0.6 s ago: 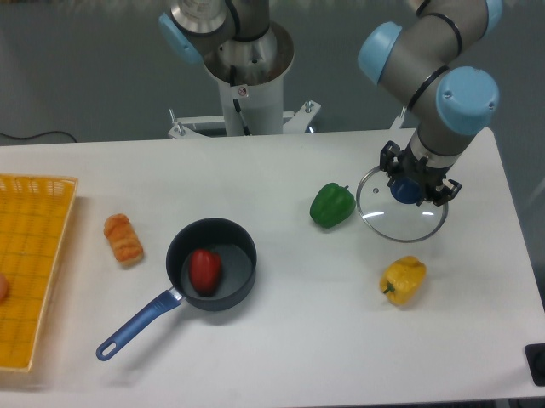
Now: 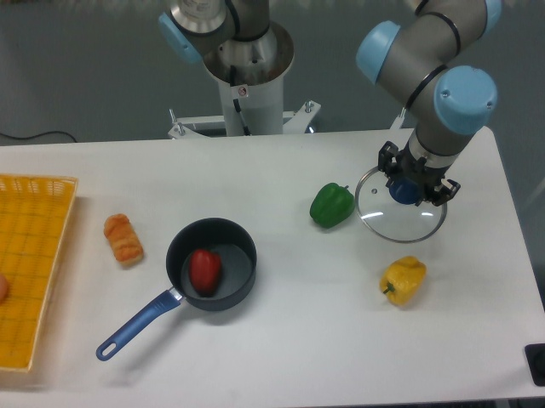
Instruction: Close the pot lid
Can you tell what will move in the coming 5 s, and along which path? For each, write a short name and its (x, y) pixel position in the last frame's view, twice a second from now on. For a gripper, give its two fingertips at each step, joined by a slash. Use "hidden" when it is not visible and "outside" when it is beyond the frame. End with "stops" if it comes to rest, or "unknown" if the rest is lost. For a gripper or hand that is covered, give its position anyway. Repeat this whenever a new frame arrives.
glass lid with blue knob: (401, 205) (376, 214) (349, 223) (314, 229) (277, 236) (245, 243) (222, 249) (210, 253) (207, 252) stops
gripper: (418, 201)/(394, 185) (400, 207)/(375, 193) (363, 220)/(338, 206) (327, 224)/(302, 211) (291, 230)/(264, 221) (253, 235)/(226, 226) (232, 244)/(205, 236) (219, 251)/(193, 243) (216, 248)/(190, 240) stops

